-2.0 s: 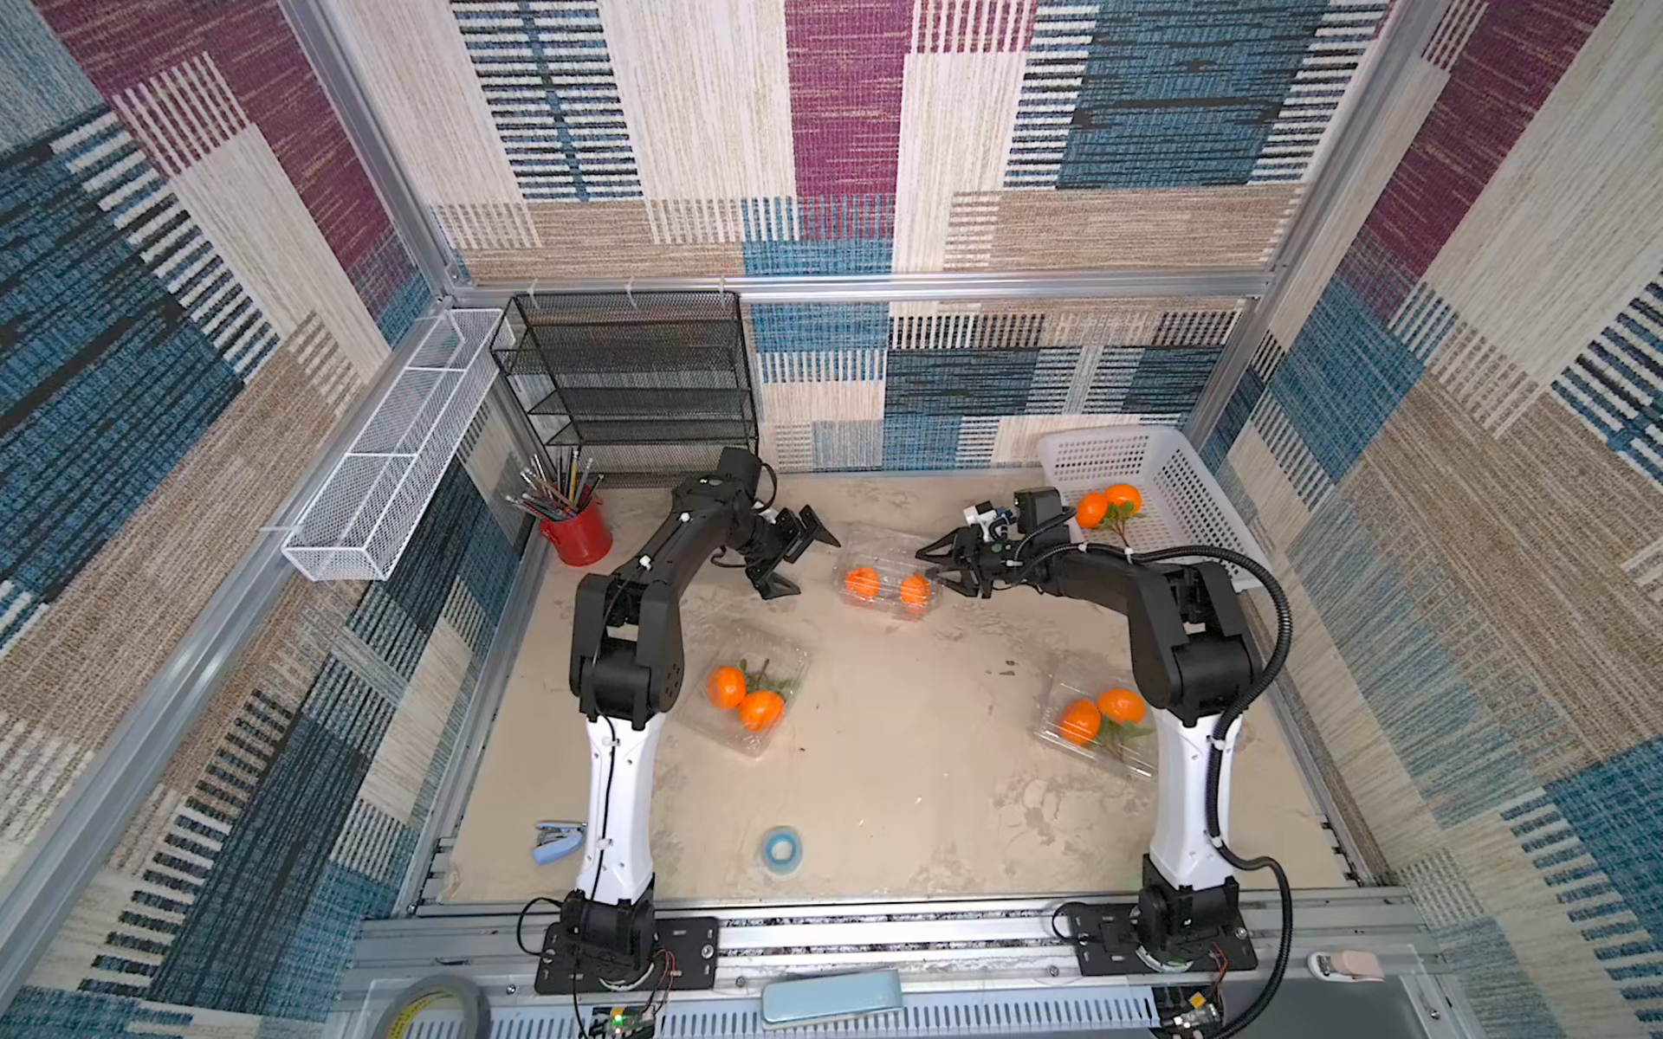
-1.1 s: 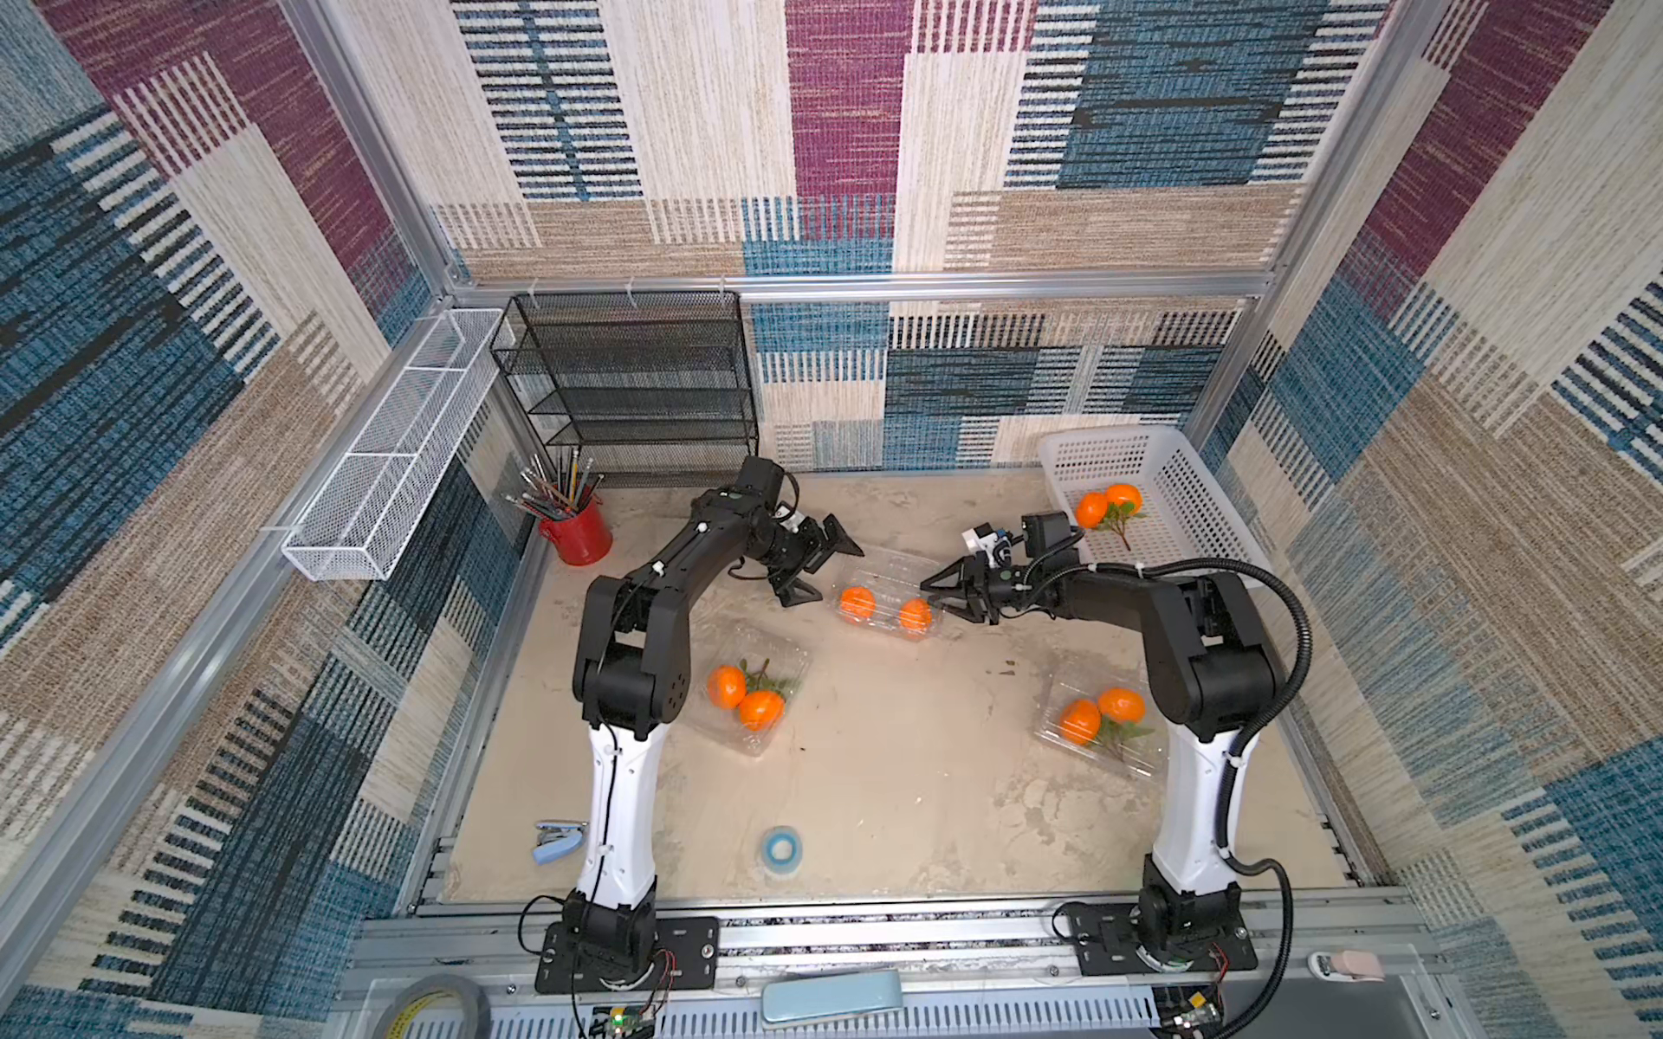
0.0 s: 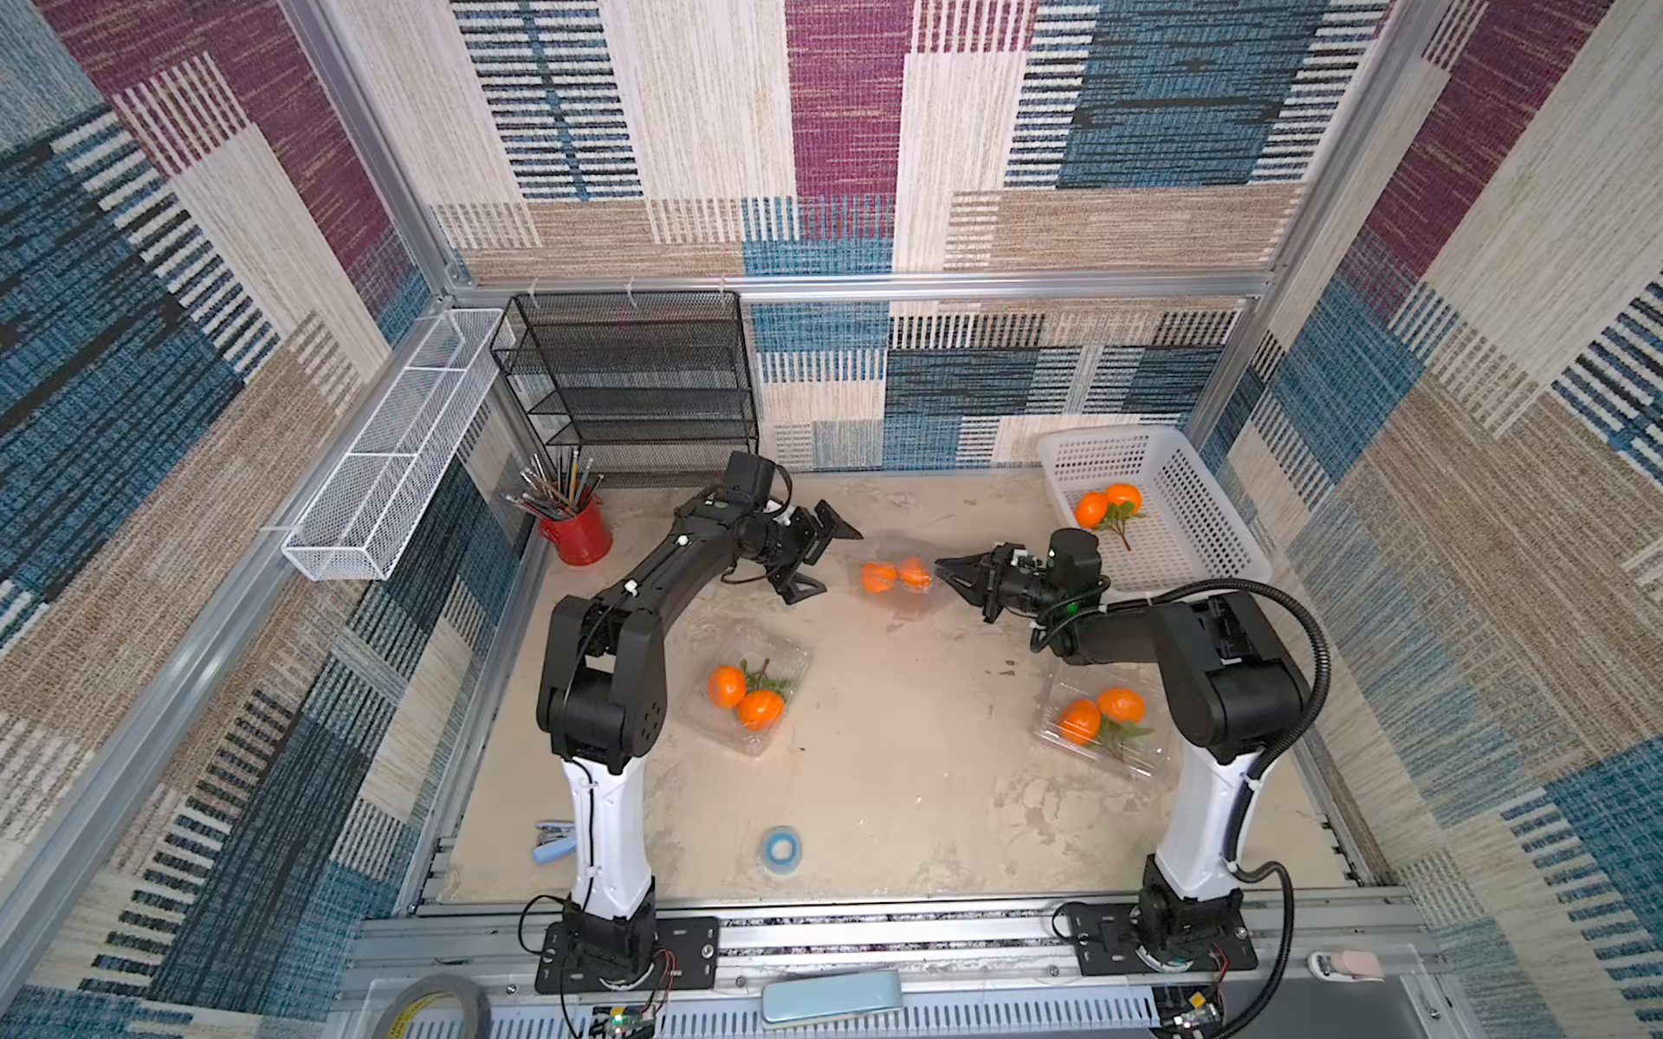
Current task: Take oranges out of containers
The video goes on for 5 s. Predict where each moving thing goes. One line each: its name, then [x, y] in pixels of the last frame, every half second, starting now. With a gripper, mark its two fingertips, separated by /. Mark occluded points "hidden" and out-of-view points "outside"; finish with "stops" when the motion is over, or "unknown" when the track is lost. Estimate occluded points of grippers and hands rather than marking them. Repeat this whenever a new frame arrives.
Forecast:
robot's left gripper: [828, 588]/[861, 538] [858, 604]/[878, 558] [865, 606]/[880, 567] [868, 605]/[881, 569] [867, 607]/[881, 570] [867, 604]/[881, 567] [870, 607]/[883, 570] [870, 610]/[884, 572] [869, 614]/[882, 577] [869, 625]/[884, 589] [869, 629]/[884, 592]
robot's right gripper: [937, 561]/[936, 570] [936, 547]/[934, 556] [935, 555]/[933, 562] [932, 553]/[930, 560] [930, 561]/[928, 568] [930, 561]/[928, 568] [928, 562]/[926, 569] [920, 565]/[918, 572] [912, 549]/[909, 558] [906, 548]/[904, 559] [906, 575]/[903, 589]

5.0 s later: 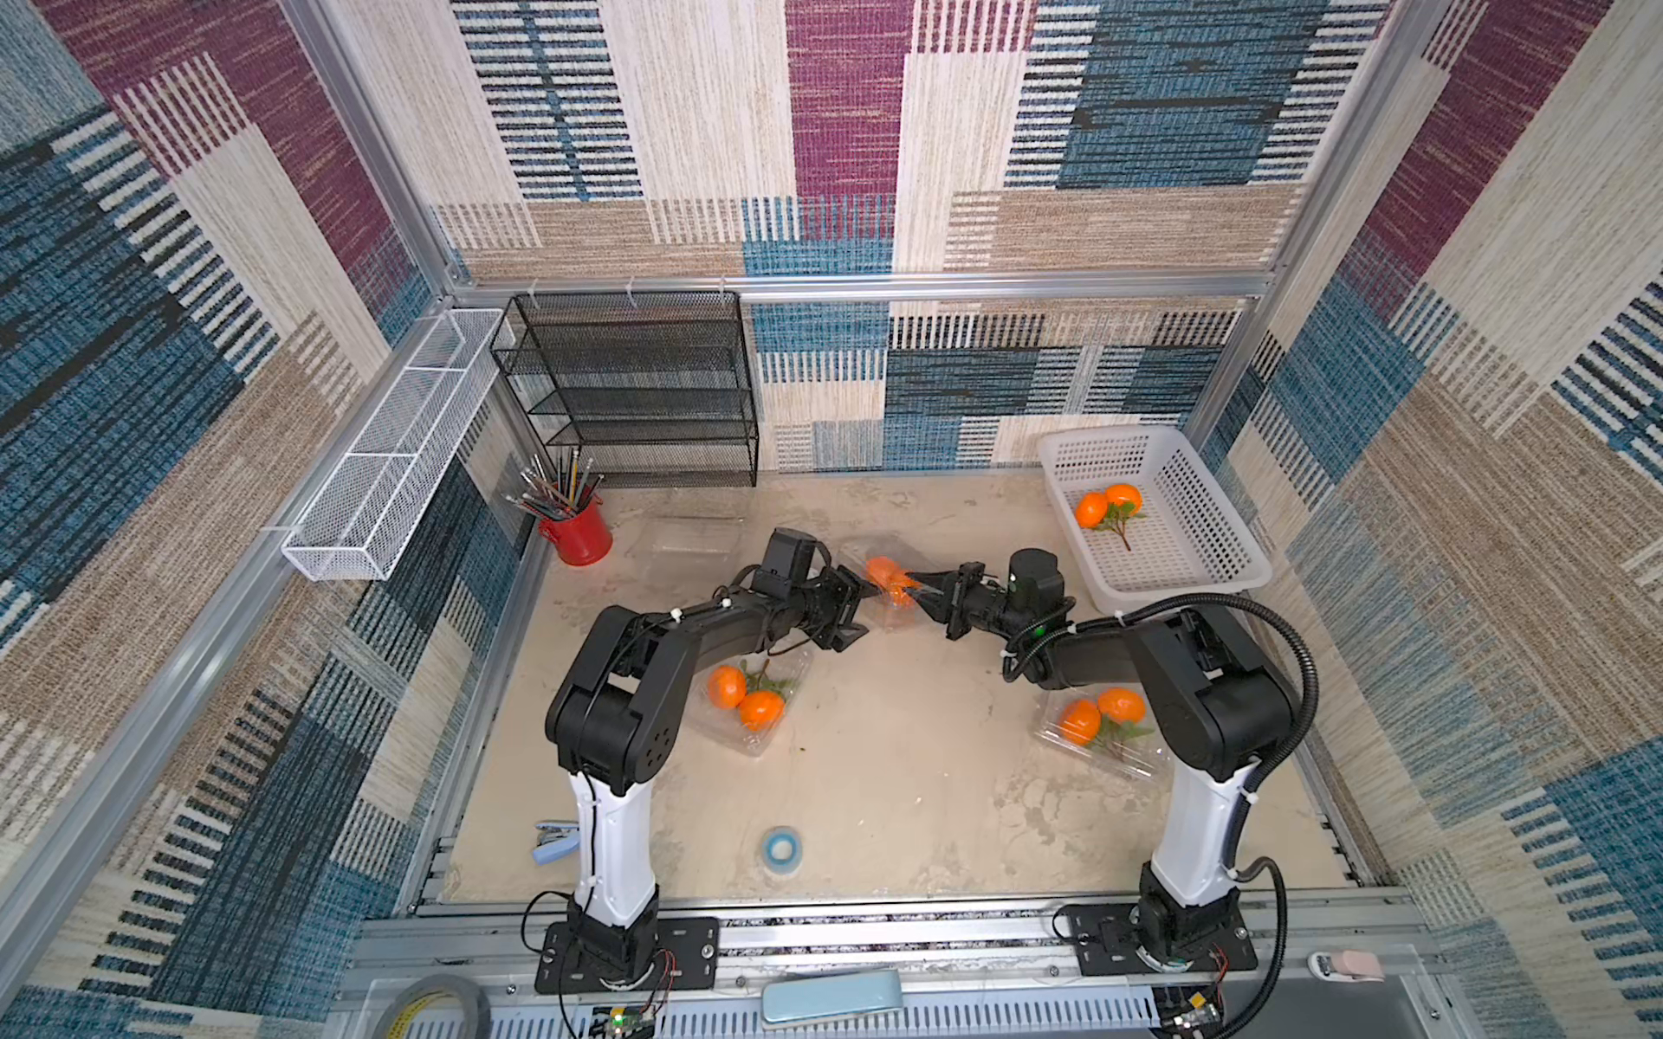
clear plastic clamshell container: [889, 579] [889, 579] [884, 581] [886, 577] [888, 575] [893, 580] [897, 584] [912, 582] [918, 597] stops
small orange: [881, 571] [883, 571] [875, 574] [873, 574] [875, 568] [874, 572] [873, 574] [891, 577] [897, 597] stops
robot's left gripper: [869, 629]/[884, 592] [872, 628]/[887, 592] [876, 635]/[893, 598] [872, 627]/[890, 590] [859, 633]/[881, 590] [823, 582]/[863, 538] [836, 589]/[879, 554] [874, 592]/[917, 558] [881, 623]/[925, 585] [872, 633]/[916, 591] [849, 612]/[896, 572]
robot's right gripper: [906, 575]/[903, 588] [900, 577]/[897, 596] [897, 569]/[892, 588] [917, 550]/[914, 568] [923, 574]/[927, 591] [939, 569]/[961, 602] [938, 570]/[973, 598] [935, 568]/[966, 589] [936, 571]/[974, 589] [937, 578]/[982, 601] [951, 575]/[997, 601]

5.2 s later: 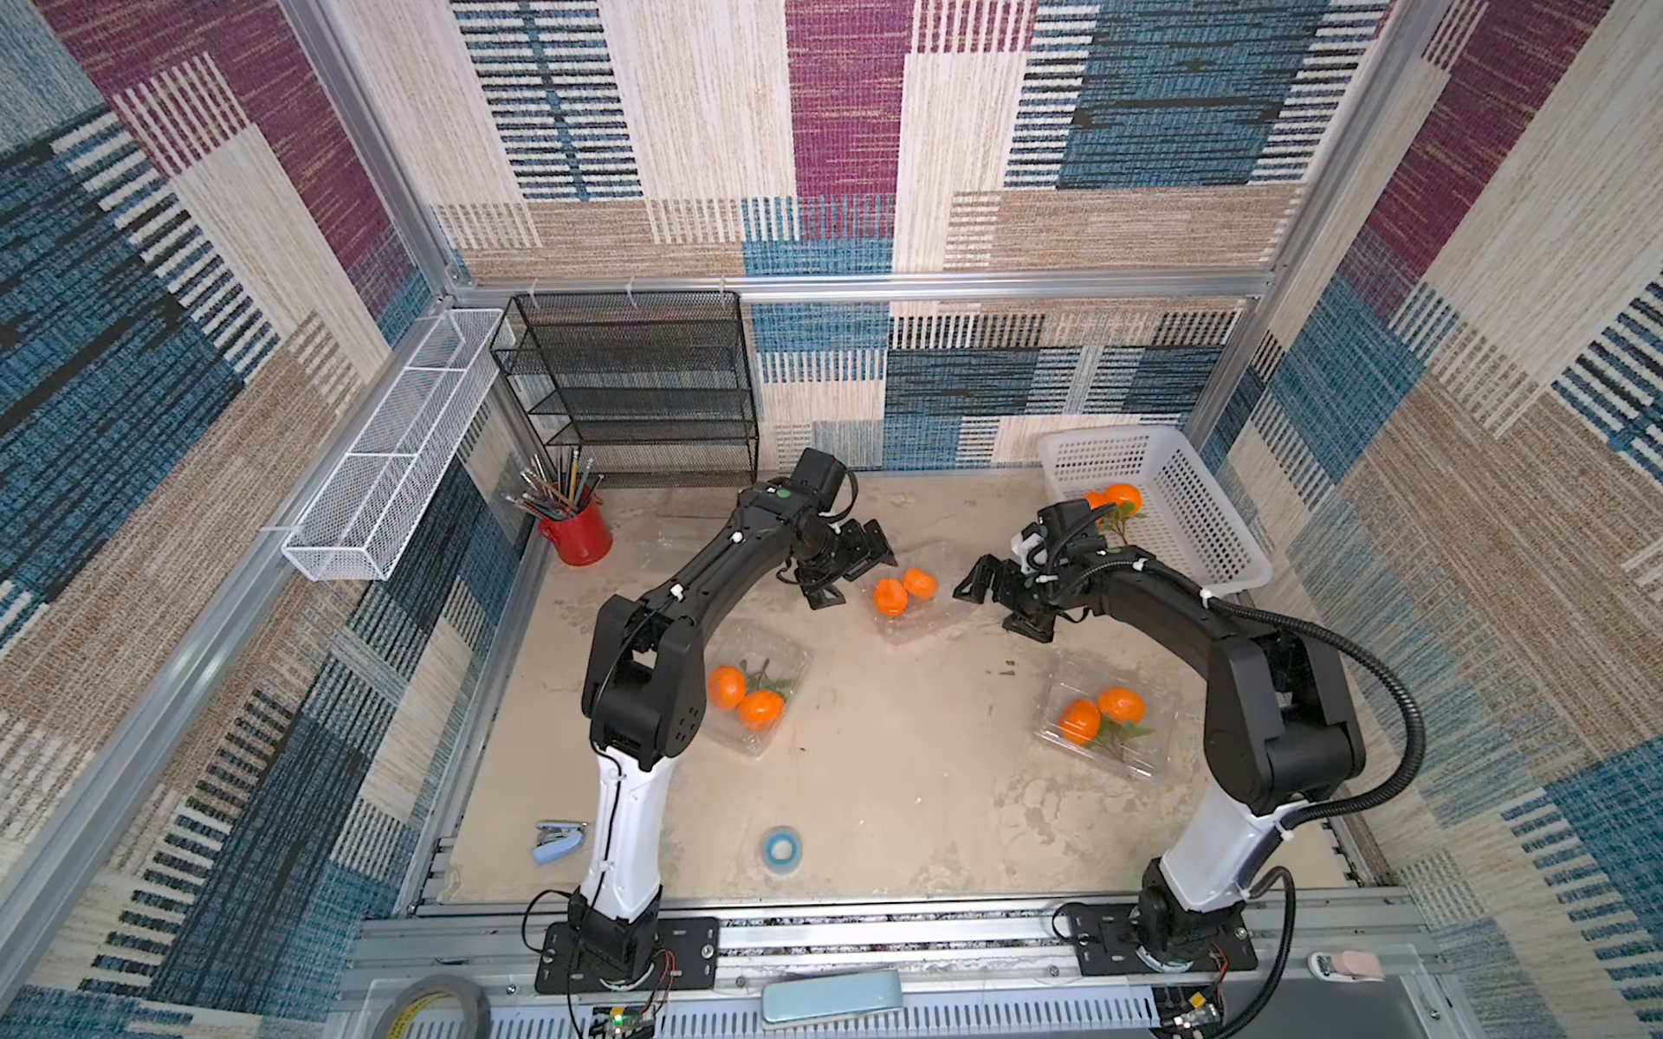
clear plastic clamshell container: [909, 595] [903, 590] [899, 592] [895, 589] [890, 586] [886, 579] [883, 572] [882, 572] [886, 578] [884, 595] [881, 604]
small orange: [917, 584] [909, 574] [904, 574] [901, 574] [898, 570] [896, 563] [892, 557] [889, 555] [891, 560] [889, 579] [889, 593]
robot's left gripper: [846, 598]/[895, 564] [841, 595]/[894, 569] [840, 573]/[893, 549] [835, 577]/[888, 554] [846, 584]/[894, 554] [853, 595]/[898, 562] [816, 561]/[864, 528] [844, 534]/[885, 501] [862, 553]/[900, 516] [868, 558]/[902, 518] [875, 566]/[908, 523]
robot's right gripper: [955, 594]/[1001, 623] [932, 547]/[968, 567] [929, 596]/[964, 627] [911, 575]/[933, 610] [907, 570]/[925, 606] [905, 559]/[919, 596] [902, 548]/[914, 586] [903, 550]/[917, 587] [902, 550]/[916, 587] [912, 575]/[918, 603] [896, 581]/[900, 601]

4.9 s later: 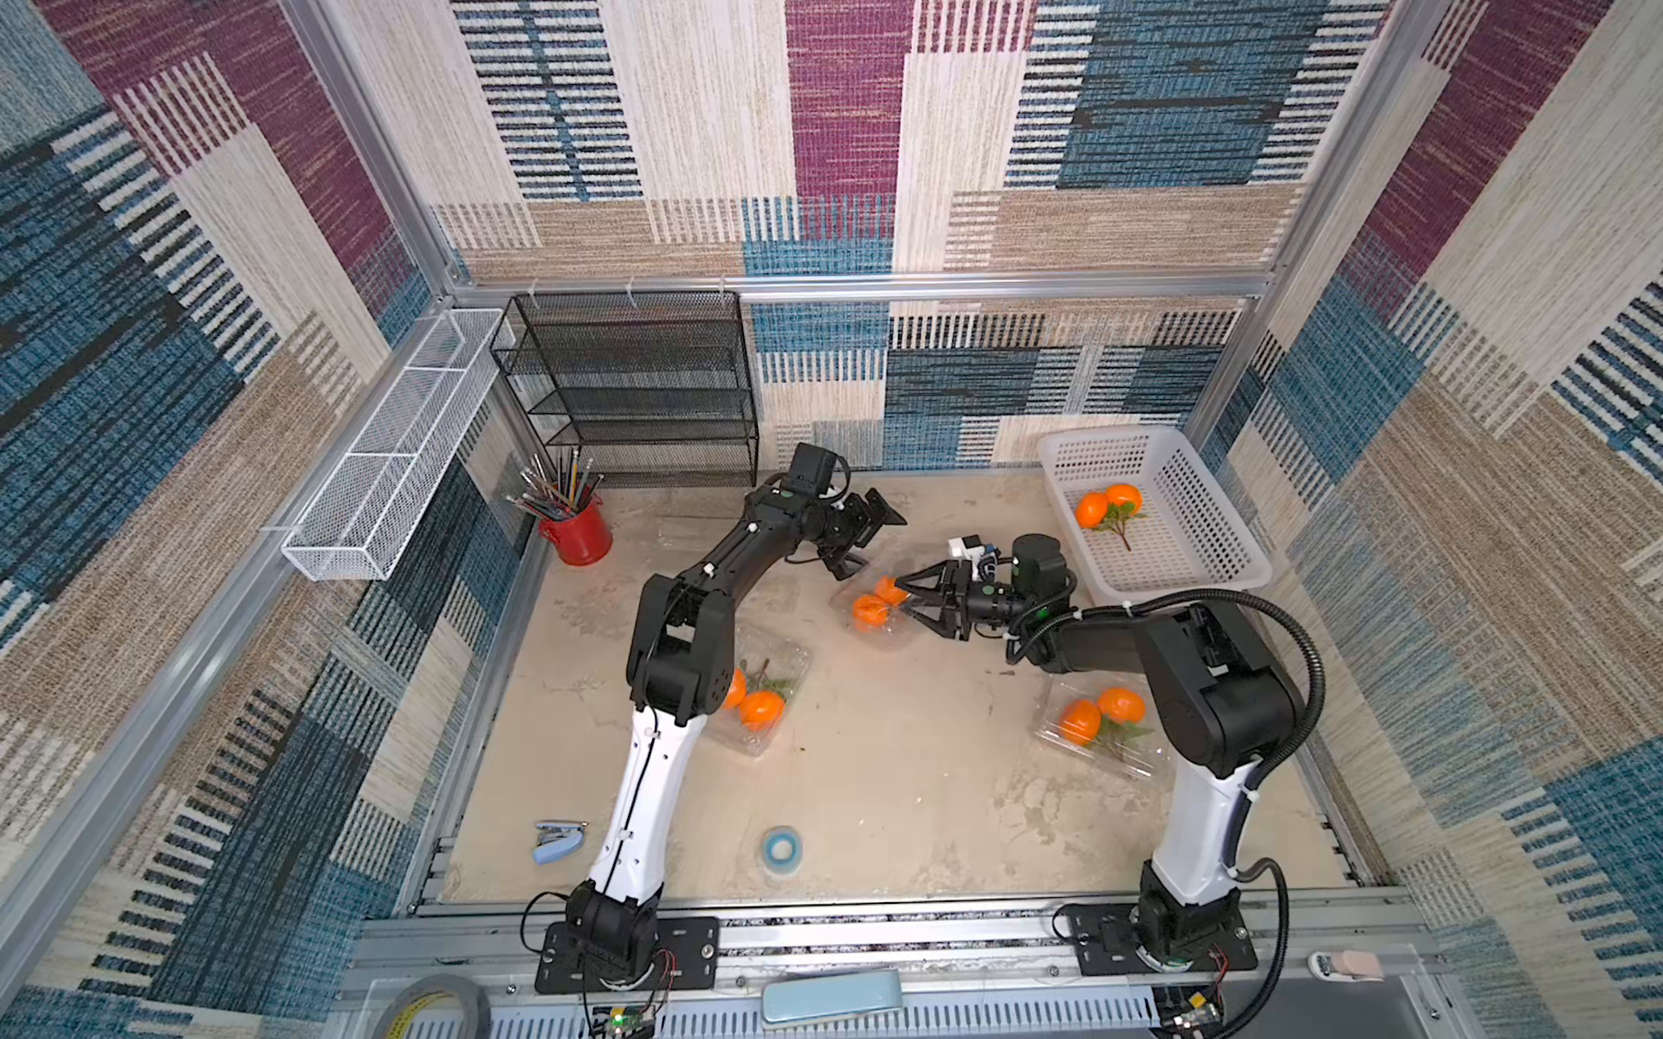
clear plastic clamshell container: [881, 603] [881, 608] [892, 601] [893, 590] [892, 577] [891, 566] [887, 564] [887, 569] [888, 577] [888, 585] [883, 590]
small orange: [870, 610] [876, 616] [880, 609] [883, 597] [886, 584] [888, 574] [885, 574] [882, 578] [880, 586] [878, 593] [873, 600]
robot's left gripper: [873, 565]/[907, 522] [885, 563]/[917, 519] [835, 553]/[872, 507] [829, 586]/[859, 539] [834, 613]/[851, 569] [846, 604]/[861, 561] [847, 604]/[861, 560] [857, 607]/[872, 565] [855, 623]/[872, 581] [840, 620]/[861, 576] [808, 607]/[841, 560]
robot's right gripper: [898, 582]/[901, 604] [894, 592]/[897, 605] [901, 604]/[903, 614] [917, 547]/[917, 557] [920, 541]/[919, 551] [910, 549]/[908, 559] [903, 551]/[902, 561] [891, 556]/[889, 568] [890, 542]/[887, 554] [883, 509]/[880, 542] [868, 462]/[886, 503]

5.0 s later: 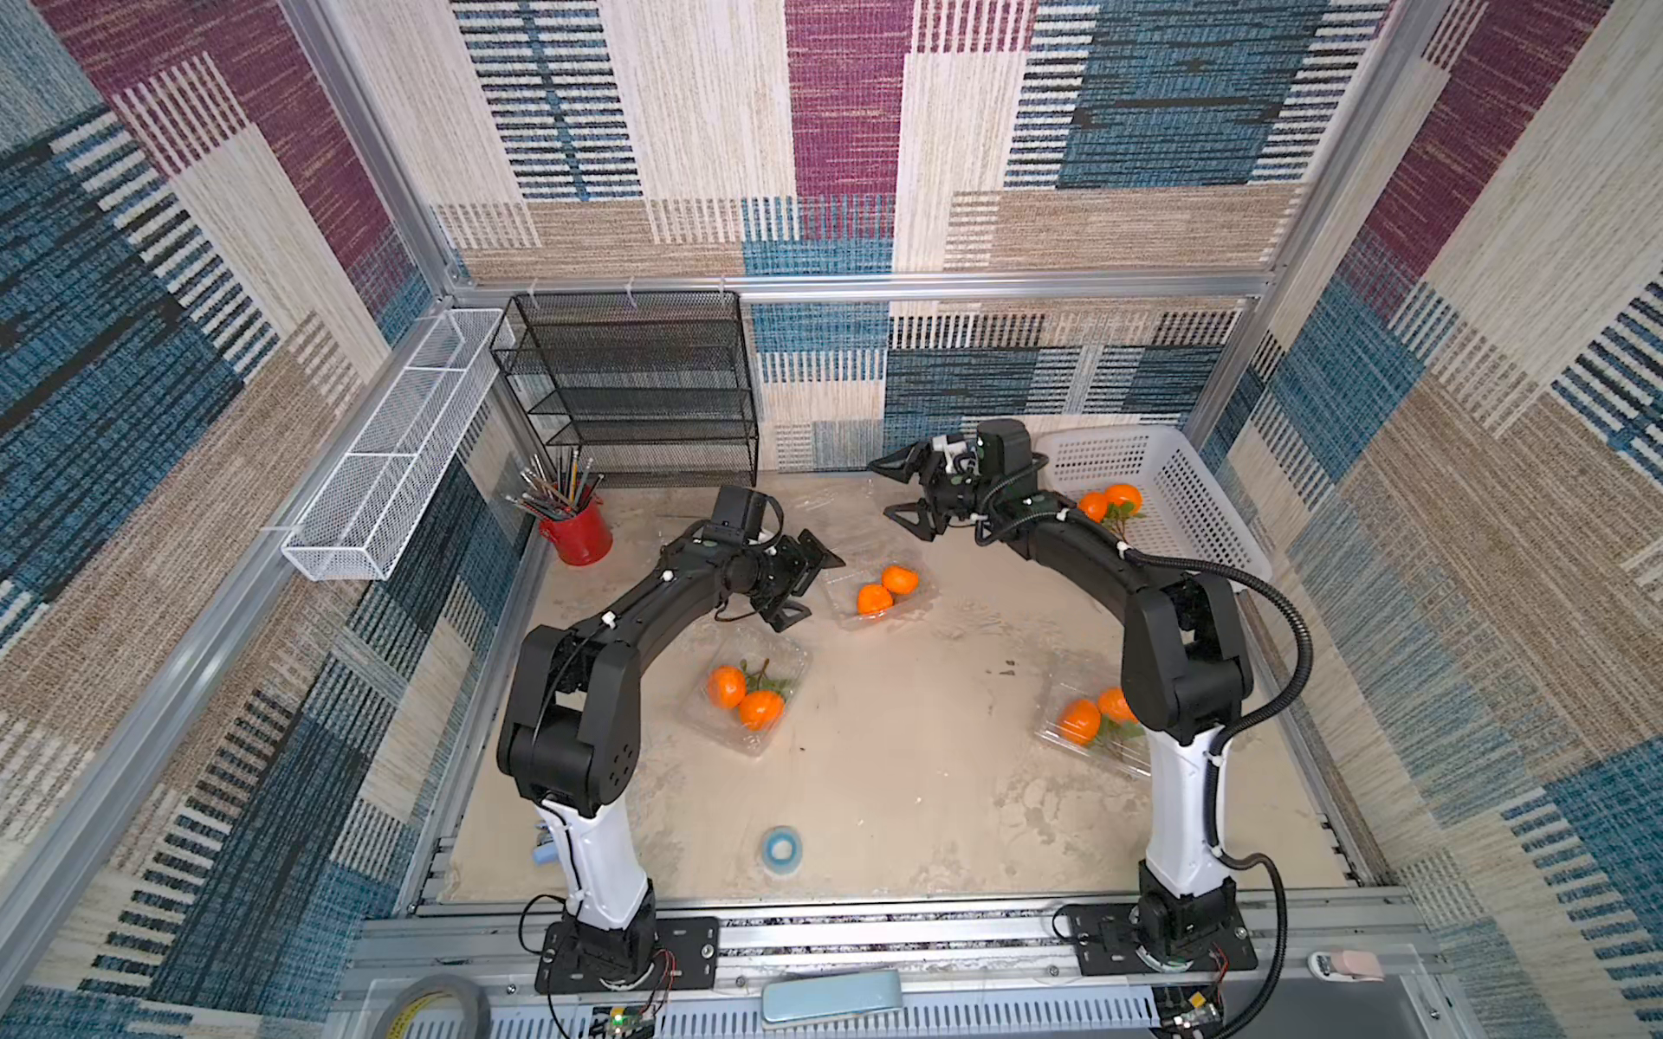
small orange: [899, 579] [899, 579] [899, 579] [909, 594] [914, 607] [917, 613] [912, 567] [1009, 548] [1113, 531] [1119, 546] [1117, 563]
robot's left gripper: [810, 610]/[842, 564] [822, 603]/[855, 555] [833, 617]/[863, 570] [844, 615]/[873, 568] [848, 614]/[878, 568] [851, 613]/[882, 568] [854, 598]/[885, 553] [900, 553]/[935, 510] [976, 564]/[1017, 524] [976, 575]/[1019, 533] [939, 558]/[992, 526]
robot's right gripper: [870, 467]/[885, 510] [864, 518]/[900, 534] [868, 558]/[910, 564] [881, 587]/[923, 590] [892, 600]/[936, 601] [901, 611]/[931, 611] [892, 561]/[922, 564] [1002, 473]/[1029, 486] [1105, 510]/[1129, 530] [1104, 538]/[1129, 560] [1097, 509]/[1139, 549]

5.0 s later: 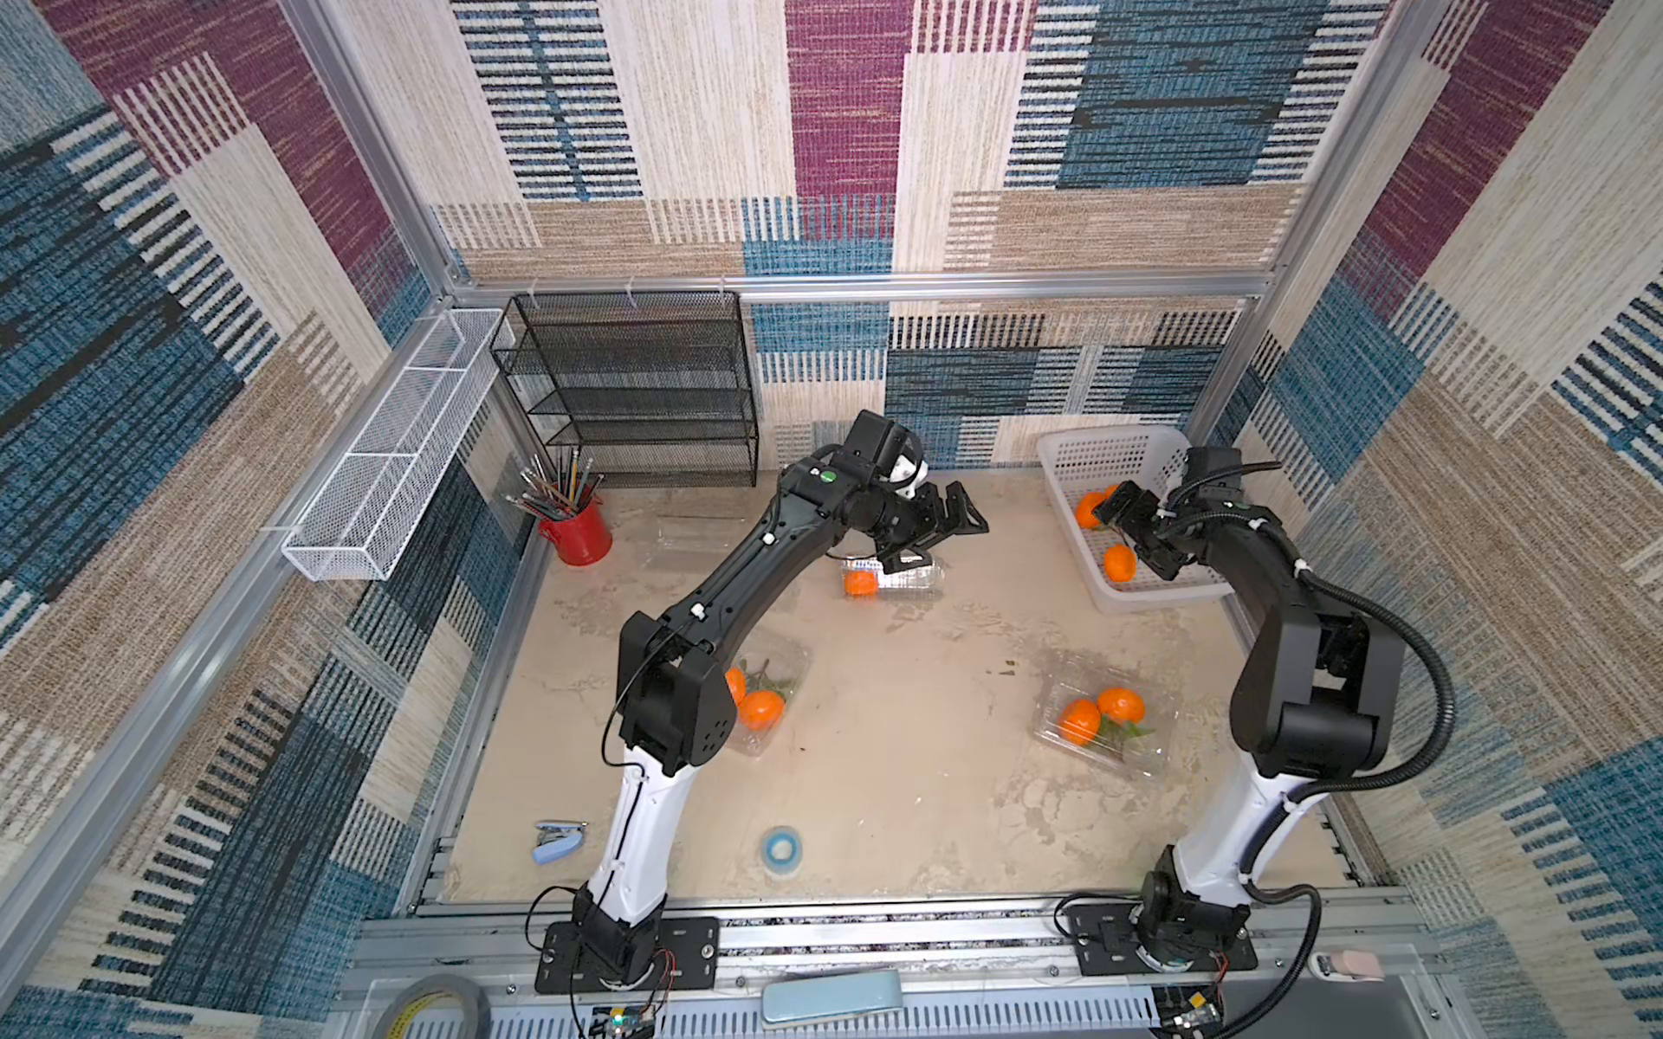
small orange: [860, 582] [860, 582] [860, 582] [860, 590] [863, 591] [866, 593] [868, 568] [965, 501] [1079, 482] [1094, 498] [1102, 514]
robot's left gripper: [933, 558]/[986, 527] [816, 578]/[866, 542] [804, 604]/[847, 563] [804, 611]/[843, 567] [807, 615]/[844, 569] [810, 615]/[847, 569] [816, 607]/[851, 559] [877, 562]/[911, 512] [922, 536]/[961, 486] [965, 549]/[1010, 501] [973, 558]/[1019, 511]
robot's right gripper: [1095, 510]/[1137, 550] [973, 489]/[1020, 515] [865, 508]/[915, 525] [850, 579]/[903, 594] [842, 585]/[889, 596] [844, 588]/[880, 596] [856, 575]/[884, 581] [933, 484]/[959, 496] [1073, 462]/[1096, 482] [1103, 482]/[1122, 504] [1088, 499]/[1106, 521]

